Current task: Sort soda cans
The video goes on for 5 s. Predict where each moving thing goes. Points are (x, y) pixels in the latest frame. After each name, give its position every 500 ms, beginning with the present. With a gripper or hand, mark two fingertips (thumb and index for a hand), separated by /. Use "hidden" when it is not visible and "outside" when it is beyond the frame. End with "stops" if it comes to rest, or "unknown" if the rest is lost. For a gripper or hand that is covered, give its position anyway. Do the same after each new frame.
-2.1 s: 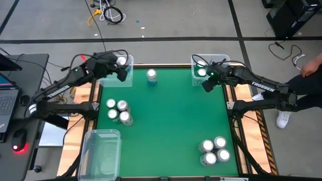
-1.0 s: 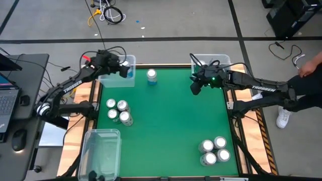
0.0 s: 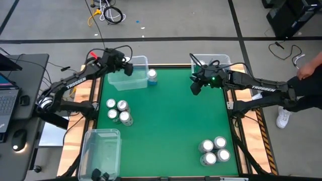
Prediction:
blue and silver soda can: (129, 65) (134, 64) (137, 63) (141, 63) (145, 69) (148, 72) (150, 73) (150, 75) (149, 71) (146, 67) (139, 70)
hand on the right: (297, 76)/(299, 79) (296, 76)/(299, 80) (296, 76)/(299, 80) (296, 77)/(299, 81) (296, 76)/(298, 79) (296, 75)/(298, 79) (295, 75)/(298, 79) (291, 65)/(293, 69) (300, 52)/(301, 56) outside outside
robot's left gripper: (125, 60)/(132, 64) (131, 58)/(137, 63) (136, 57)/(140, 64) (139, 56)/(143, 63) (143, 62)/(145, 69) (147, 65)/(148, 74) (148, 66)/(149, 74) (149, 68)/(149, 77) (146, 61)/(148, 73) (135, 57)/(139, 68) (132, 62)/(134, 66)
robot's right gripper: (190, 78)/(192, 75) (188, 77)/(190, 74) (188, 77)/(190, 74) (172, 74)/(173, 71) (156, 77)/(158, 71) (149, 77)/(153, 67) (148, 79)/(151, 69) (143, 78)/(146, 69) (144, 73)/(147, 65) (139, 68)/(144, 60) (129, 67)/(135, 61)

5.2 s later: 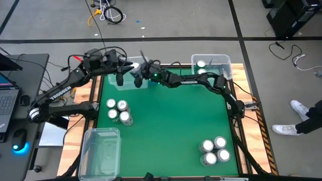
blue and silver soda can: (136, 70) (138, 76) (136, 78) (134, 79) (134, 79) (134, 79) (134, 80) (134, 80) (133, 79) (129, 79) (126, 79)
clear plastic bin: (128, 73) (129, 77) (131, 82) (132, 84) stops
robot's left gripper: (133, 63)/(134, 67) (133, 65)/(134, 68) (133, 65)/(134, 68) (132, 65)/(133, 67) (132, 70)/(132, 70) (130, 72)/(133, 77) (129, 70)/(134, 78) (130, 73)/(134, 80) (129, 72)/(132, 78) (124, 69)/(128, 75) (120, 69)/(125, 76)
robot's right gripper: (131, 71)/(136, 65) (133, 78)/(138, 71) (135, 82)/(139, 74) (128, 82)/(132, 74) (129, 82)/(133, 74) (129, 82)/(132, 74) (129, 83)/(132, 75) (129, 83)/(132, 75) (128, 83)/(132, 74) (128, 82)/(132, 72) (131, 81)/(134, 71)

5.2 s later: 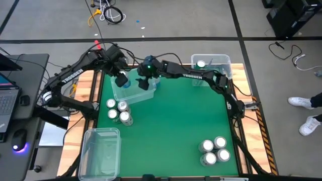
hand on the right: outside outside outside outside outside outside (315, 61)/(317, 66) (312, 58)/(314, 63) (309, 54)/(310, 58) (308, 56)/(310, 60) (309, 57)/(311, 61)
robot's left gripper: (119, 72)/(124, 78) (117, 75)/(122, 80) (118, 74)/(124, 79) (121, 75)/(126, 80) (119, 73)/(126, 80) (119, 68)/(126, 75) (126, 64)/(129, 69) (128, 68)/(129, 72) (129, 68)/(131, 72) (129, 68)/(131, 72) (125, 67)/(127, 70)
robot's right gripper: (136, 80)/(140, 70) (142, 70)/(146, 60) (146, 66)/(149, 55) (146, 66)/(149, 55) (146, 66)/(149, 55) (153, 70)/(156, 59) (155, 73)/(157, 64) (154, 75)/(156, 67) (154, 78)/(156, 69) (152, 80)/(154, 72) (153, 79)/(155, 72)

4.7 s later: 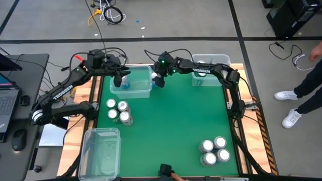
blue and silver soda can: (124, 81) (123, 81) (123, 81) (123, 81) (126, 81) (132, 78) (141, 78) (146, 79) stops
blue and silver soda can: (155, 79) (158, 75) (161, 70) (163, 65) (163, 65) (157, 68) (150, 70) (149, 77) (150, 82) (150, 85) (150, 85)
clear plastic bin: (131, 82) (131, 82) (131, 81) (131, 81) (134, 81) (141, 77) (152, 74) (157, 74) stops
robot's left gripper: (129, 68)/(130, 72) (119, 66)/(122, 68) (104, 73)/(105, 74) (103, 82)/(103, 82) (114, 85)/(114, 85) (126, 83)/(126, 83) (138, 83)/(138, 83) (140, 83)/(140, 83) (135, 83)/(135, 83) stops
robot's right gripper: (152, 80)/(154, 72) (155, 77)/(157, 70) (158, 66)/(161, 59) (161, 64)/(164, 56) (161, 64)/(164, 56) (156, 68)/(158, 60) (149, 69)/(151, 61) (148, 75)/(150, 68) (147, 81)/(149, 75) (147, 85)/(149, 79) (147, 85)/(149, 78)

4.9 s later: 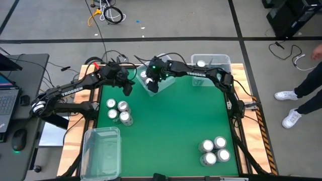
blue and silver soda can: (145, 79) (145, 79) (145, 79) (146, 79) (146, 79) (147, 78) (150, 78) (155, 77) (159, 76) (160, 74) (160, 72)
blue and silver soda can: (150, 85) (150, 85) (151, 85) (151, 85) (152, 85) (152, 85) (153, 85) (158, 85) (161, 84) (162, 82) (161, 80)
clear plastic bin: (156, 74) (156, 74) (156, 74) (157, 74) (158, 75) (159, 76) (162, 77) (167, 77) (171, 77) (172, 75) (171, 73)
hand on the right: (311, 56)/(313, 60) (309, 56)/(311, 60) (309, 56)/(311, 60) (309, 56)/(311, 60) (308, 57)/(310, 61) (309, 62)/(311, 66) (312, 70)/(314, 74) (317, 76)/(319, 81) outside outside outside
robot's left gripper: (135, 83)/(135, 83) (135, 83)/(135, 83) (135, 83)/(135, 83) (138, 80)/(138, 80) (139, 77)/(139, 77) (140, 76)/(140, 76) (143, 76)/(143, 76) (148, 72)/(148, 72) (147, 72)/(147, 72) (150, 85)/(150, 85) (160, 91)/(160, 92)
robot's right gripper: (147, 85)/(149, 78) (147, 86)/(150, 78) (148, 85)/(150, 77) (161, 69)/(163, 62) (182, 58)/(182, 58) (179, 71)/(179, 71) (181, 67)/(181, 67) (175, 64)/(175, 64) (182, 64)/(182, 64) (181, 60)/(181, 60) (185, 53)/(185, 53)

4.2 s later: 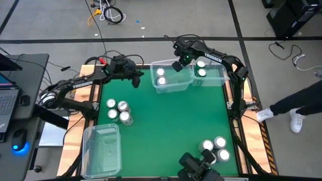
blue and silver soda can: (160, 76) (160, 73) (160, 71) (160, 69) stops
blue and silver soda can: (162, 83) (161, 81) (161, 79) stops
clear plastic bin: (172, 76) (172, 74) (171, 72) (171, 70) stops
robot's left gripper: (144, 74)/(144, 74) (157, 92)/(157, 92) (158, 87)/(158, 87) (154, 79)/(154, 79) (157, 83)/(157, 83) (145, 89)/(145, 89) (120, 106)/(120, 106) (111, 117)/(112, 118) (110, 117)/(112, 124) (108, 117)/(109, 124) (109, 120)/(111, 127)
robot's right gripper: (184, 63)/(184, 63) (180, 58)/(180, 58) (187, 53)/(187, 53) (187, 57)/(187, 57) (183, 75)/(183, 75) (184, 80)/(184, 80) (182, 76)/(182, 76) stops

